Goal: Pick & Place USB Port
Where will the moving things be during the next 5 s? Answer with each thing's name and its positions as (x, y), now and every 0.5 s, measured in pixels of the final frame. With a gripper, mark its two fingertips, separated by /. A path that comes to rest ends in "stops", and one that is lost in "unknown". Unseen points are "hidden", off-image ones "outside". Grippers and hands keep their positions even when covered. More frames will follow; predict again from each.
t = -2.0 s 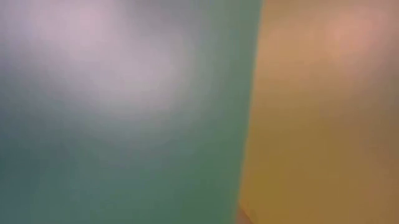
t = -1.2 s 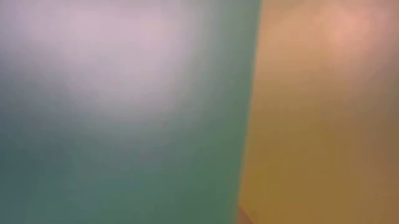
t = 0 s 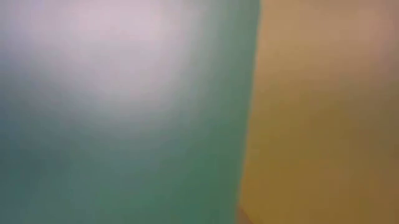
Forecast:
yellow plastic bin: (324, 114) (324, 114) (324, 114) (324, 114) (324, 114) (324, 114) (324, 114) (327, 114) (331, 117) (334, 119) (334, 119)
dark robot gripper: outside outside outside outside outside outside outside outside outside (321, 78)/(339, 76) (282, 81)/(296, 81)

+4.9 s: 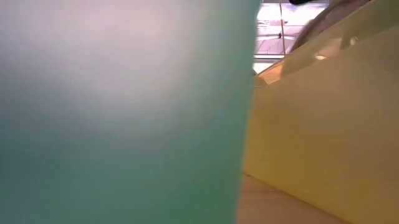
dark robot gripper: (282, 81)/(296, 81) (281, 81)/(296, 81) outside outside outside outside outside outside outside (275, 36)/(285, 28) (277, 75)/(290, 75)

